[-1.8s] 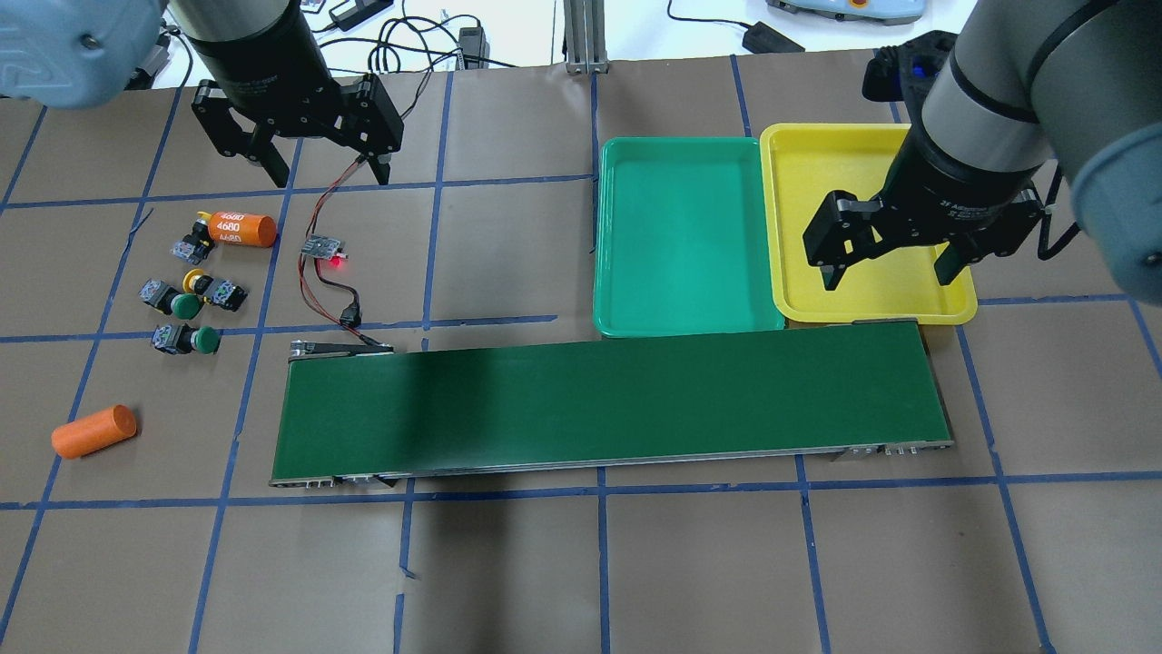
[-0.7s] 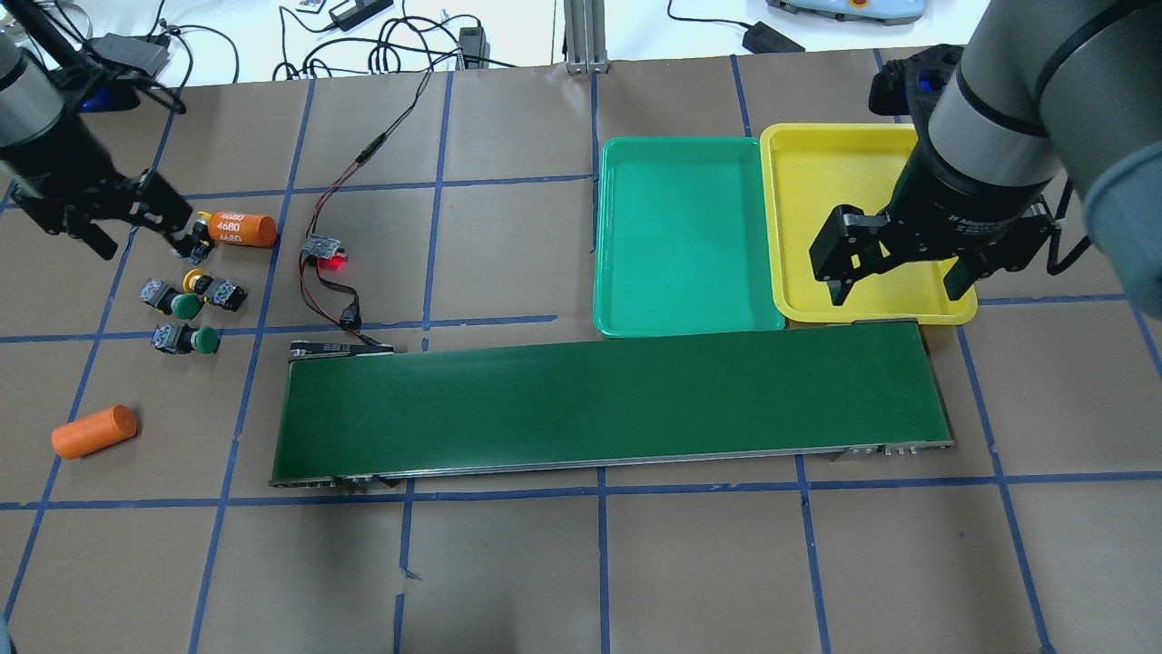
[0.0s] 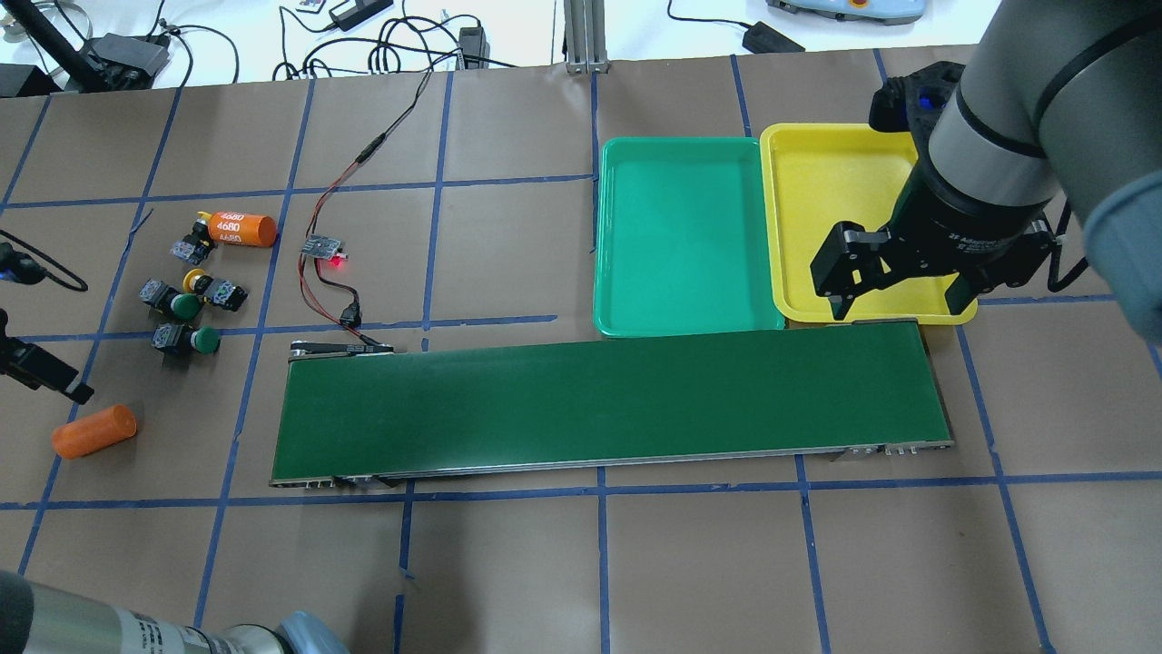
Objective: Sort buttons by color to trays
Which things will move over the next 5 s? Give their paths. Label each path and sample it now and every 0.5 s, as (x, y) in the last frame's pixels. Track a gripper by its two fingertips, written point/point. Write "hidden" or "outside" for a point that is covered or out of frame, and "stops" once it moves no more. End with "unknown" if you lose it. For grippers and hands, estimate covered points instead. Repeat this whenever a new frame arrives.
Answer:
plain orange cylinder: (94, 431) (94, 431) (100, 408) (107, 384) (215, 361) (332, 360) (368, 395) (381, 396) (396, 399) (412, 406) (427, 407)
robot's left gripper: (44, 383)/(88, 395) (71, 418)/(103, 445) (91, 430)/(108, 453) (114, 378)/(127, 401) (256, 340)/(261, 366) (348, 375)/(349, 391) (357, 378)/(360, 427) (344, 356)/(351, 423) (257, 288)/(263, 351) (235, 192)/(230, 248) (234, 184)/(224, 235)

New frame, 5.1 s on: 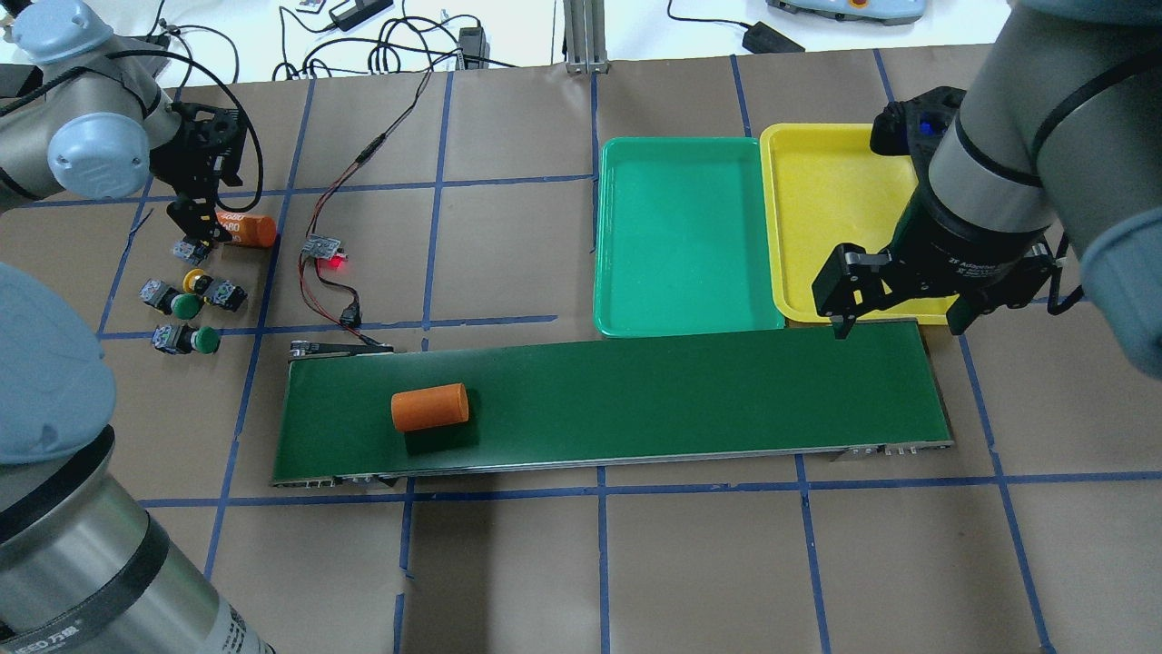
plain orange cylinder: (430, 407) (445, 406) (459, 406) (473, 405) (487, 405) (502, 403) (516, 402) (530, 401) (544, 400) (558, 398) (572, 395)
orange cylinder marked 4680: (241, 229) (241, 229) (240, 229) (235, 229) (272, 294) (321, 368) (354, 404) (373, 413) (386, 406) (400, 401) (414, 399)
robot's left gripper: (235, 187)/(226, 237) (248, 201)/(240, 248) (256, 218)/(251, 244) (246, 220)/(243, 248) (286, 284)/(286, 316) (332, 355)/(335, 390) (356, 374)/(365, 415) (269, 286)/(300, 338) (154, 231)/(200, 264) (132, 236)/(186, 251) (154, 232)/(208, 237)

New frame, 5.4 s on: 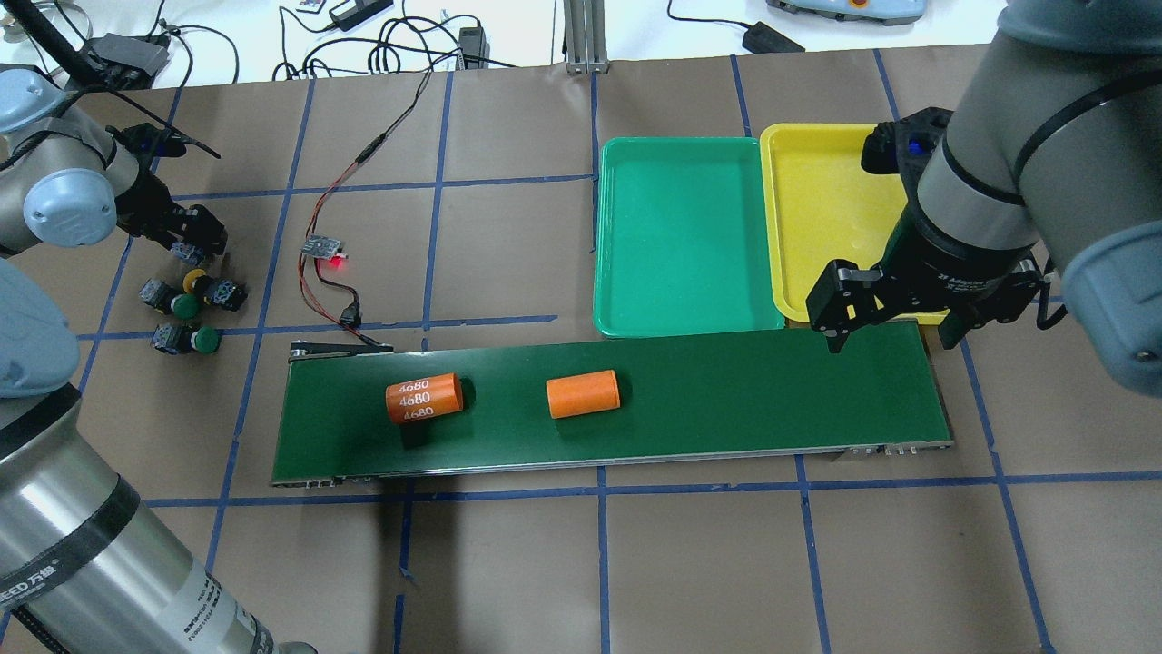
plain orange cylinder: (583, 394) (598, 392) (613, 392) (628, 391) (643, 390) (655, 389) (666, 389) (685, 388) (698, 387) (712, 386) (733, 385)
orange cylinder marked 4680: (425, 398) (440, 396) (453, 396) (467, 395) (481, 394) (494, 394) (506, 393) (525, 392) (538, 391) (552, 390) (571, 389)
yellow push button: (198, 238) (211, 236) (258, 242) (308, 331) (358, 407) (400, 407) (413, 407) (431, 406) (444, 405) (457, 405) (477, 403)
robot's left gripper: (173, 244)/(221, 248) (194, 245)/(217, 246) (255, 263)/(284, 261) (303, 389)/(334, 385) (339, 418)/(373, 415) (275, 329)/(346, 330) (198, 257)/(257, 267) (190, 255)/(242, 271) (185, 257)/(231, 281) (190, 270)/(235, 292) (202, 282)/(242, 302)
robot's right gripper: (836, 342)/(939, 339) (836, 343)/(939, 340) (836, 344)/(940, 341) (836, 345)/(940, 342) (835, 350)/(939, 346) (835, 350)/(938, 347) (833, 346)/(936, 344) (834, 348)/(939, 351) (834, 351)/(939, 353) (829, 352)/(932, 354) (832, 363)/(935, 365)

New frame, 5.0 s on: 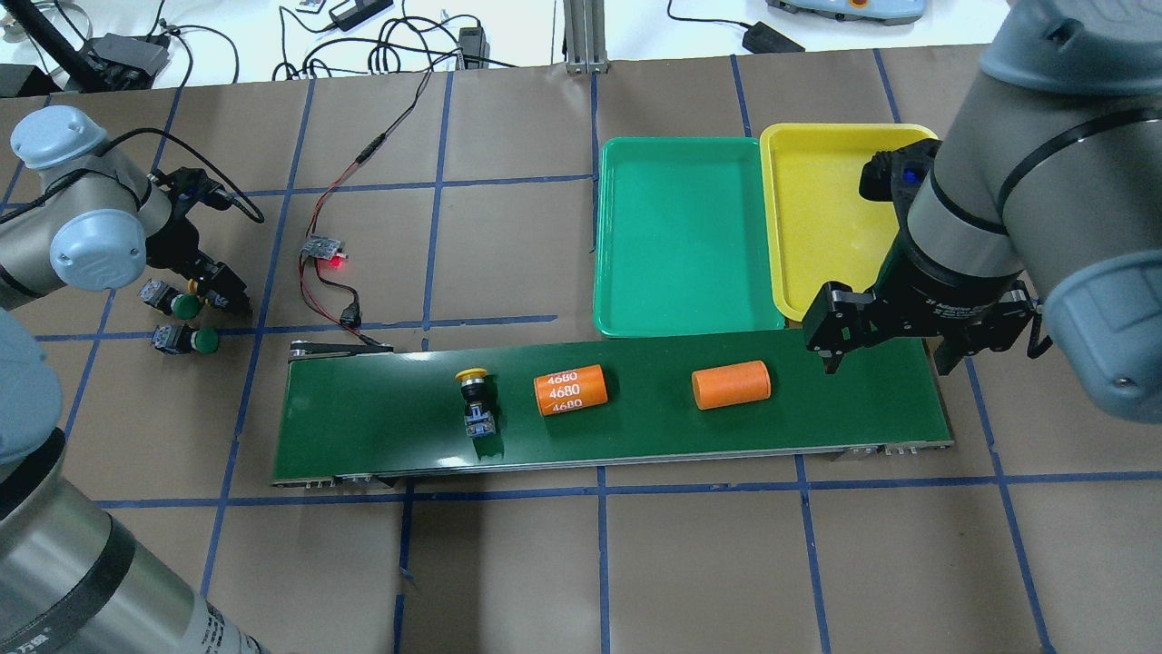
plain orange cylinder: (732, 385) (746, 383) (761, 382) (773, 381) (781, 381) (805, 380) (821, 379) (837, 378) (853, 377) (870, 376) (886, 375)
orange cylinder marked 4680: (570, 389) (585, 389) (600, 388) (611, 387) (619, 387) (643, 385) (659, 384) (676, 384) (690, 382) (706, 381) (723, 380)
yellow push button: (476, 403) (492, 402) (506, 401) (517, 401) (525, 400) (549, 398) (564, 397) (580, 396) (595, 395) (606, 394) (621, 393)
yellow push button: (214, 289) (222, 293) (269, 343) (317, 383) (341, 389) (371, 396) (388, 393) (405, 390) (421, 388) (436, 387) (451, 385)
robot's left gripper: (202, 282)/(242, 302) (203, 283)/(244, 295) (248, 351)/(301, 344) (312, 391)/(368, 382) (331, 393)/(386, 385) (327, 377)/(392, 367) (272, 303)/(338, 296) (155, 267)/(214, 270) (148, 294)/(199, 298) (165, 319)/(215, 321) (159, 323)/(210, 325)
robot's right gripper: (832, 363)/(935, 365) (835, 364)/(938, 366) (847, 351)/(952, 354) (857, 317)/(960, 323) (854, 312)/(954, 318) (821, 300)/(917, 308) (800, 286)/(894, 288) (806, 290)/(901, 289) (772, 299)/(863, 294) (669, 305)/(750, 300) (603, 331)/(679, 340)

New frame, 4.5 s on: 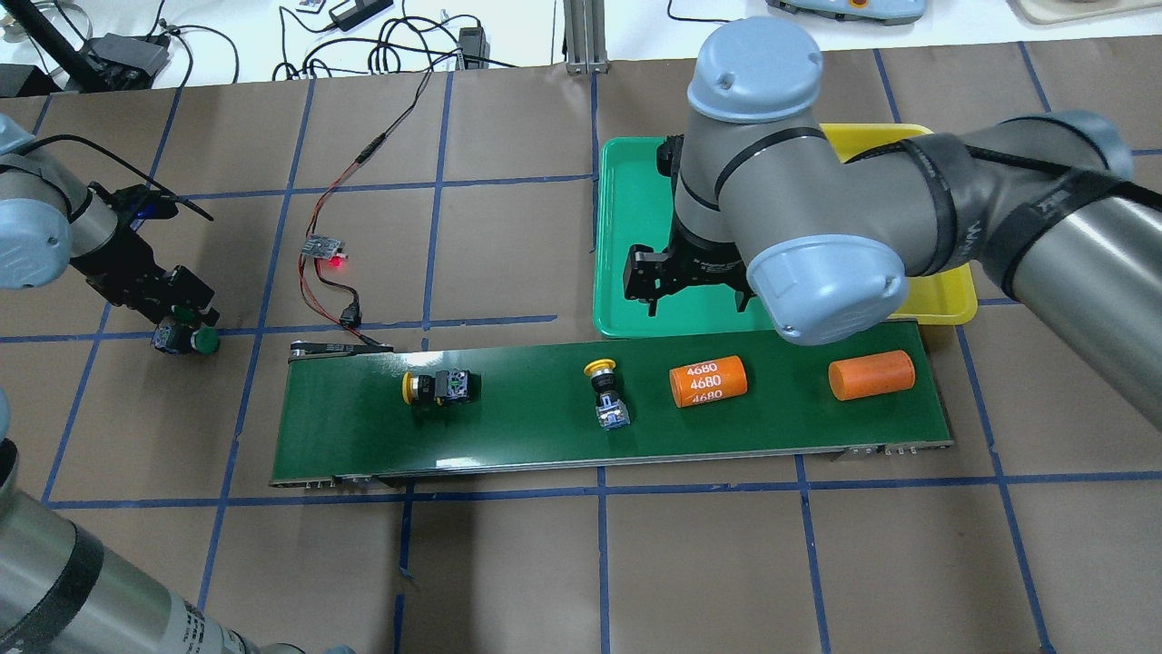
plain orange cylinder: (871, 376) (888, 374) (903, 373) (920, 372) (935, 371) (1000, 369) (1036, 384) (1058, 392) hidden hidden (1111, 420)
orange cylinder marked 4680: (708, 381) (725, 380) (740, 379) (756, 377) (770, 376) (789, 374) (805, 373) (821, 372) (836, 371) (852, 371) (868, 370)
yellow push button: (606, 394) (623, 393) (638, 391) (654, 390) (666, 389) (677, 345) (811, 253) (890, 208) (876, 223) (866, 225) (866, 225)
yellow push button: (438, 387) (452, 385) (468, 385) (483, 385) (497, 383) (516, 381) (532, 380) (547, 380) (562, 379) (577, 378) (592, 377)
green push button: (185, 338) (185, 338) (185, 338) (185, 337) (183, 334) (250, 332) (330, 374) (385, 398) (401, 396) (417, 396) (432, 395)
robot's left gripper: (164, 319)/(214, 321) (159, 323)/(210, 326) (146, 330)/(199, 335) (161, 342)/(210, 345) (162, 336)/(206, 336) (227, 344)/(282, 334) (336, 400)/(394, 390) (328, 383)/(399, 372) (211, 301)/(277, 300) (151, 235)/(195, 262) (157, 241)/(188, 276)
robot's right gripper: (660, 307)/(741, 303) (600, 333)/(676, 343) (601, 362)/(676, 366) (624, 377)/(696, 378) (645, 396)/(687, 396) (667, 353)/(694, 354) (810, 215)/(837, 217) (896, 204)/(921, 204) (880, 208)/(942, 208) (875, 199)/(951, 203) (817, 217)/(903, 234)

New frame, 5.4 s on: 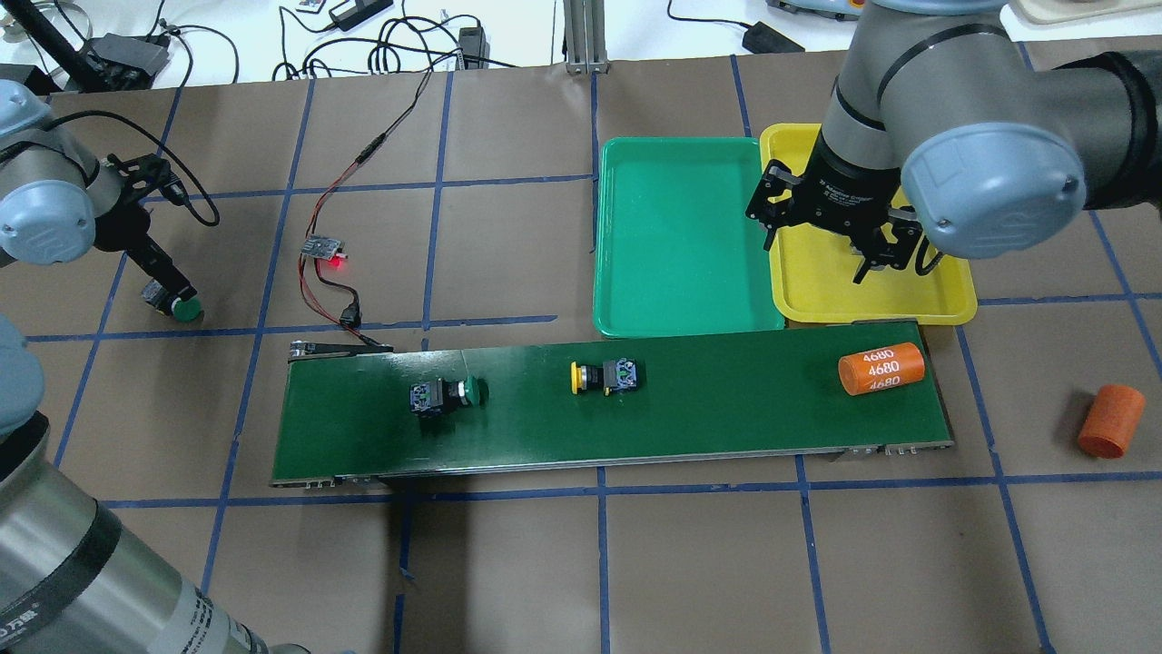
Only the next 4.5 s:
orange cylinder marked 4680: (881, 369) (897, 367) (913, 367) (929, 363) (965, 368) hidden hidden (1008, 351) stops
yellow push button: (605, 376) (619, 374) (633, 374) (648, 372) (663, 372) (677, 374) (695, 349) (763, 280) (836, 224) (847, 208)
green push button: (445, 394) (460, 393) (475, 392) (490, 392) (505, 391) (517, 391) (531, 390) (547, 389) (562, 388) (574, 387)
green push button: (171, 300) (167, 303) (167, 303) (172, 303) (281, 318) (352, 384) (377, 399) (393, 398) (408, 398) (421, 397)
robot's left gripper: (158, 261)/(189, 293) (153, 283)/(187, 310) (154, 292)/(188, 315) (161, 297)/(196, 310) (253, 313)/(309, 305) (329, 394)/(389, 383) (355, 409)/(413, 400) (330, 353)/(403, 344) (256, 265)/(348, 254) (238, 244)/(333, 231)
robot's right gripper: (775, 244)/(857, 273) (735, 255)/(801, 304) (695, 274)/(741, 332) (681, 310)/(720, 370) (683, 335)/(720, 395) (684, 351)/(719, 406) (694, 361)/(712, 388) (763, 256)/(787, 282) (843, 205)/(870, 223) (843, 187)/(871, 205)

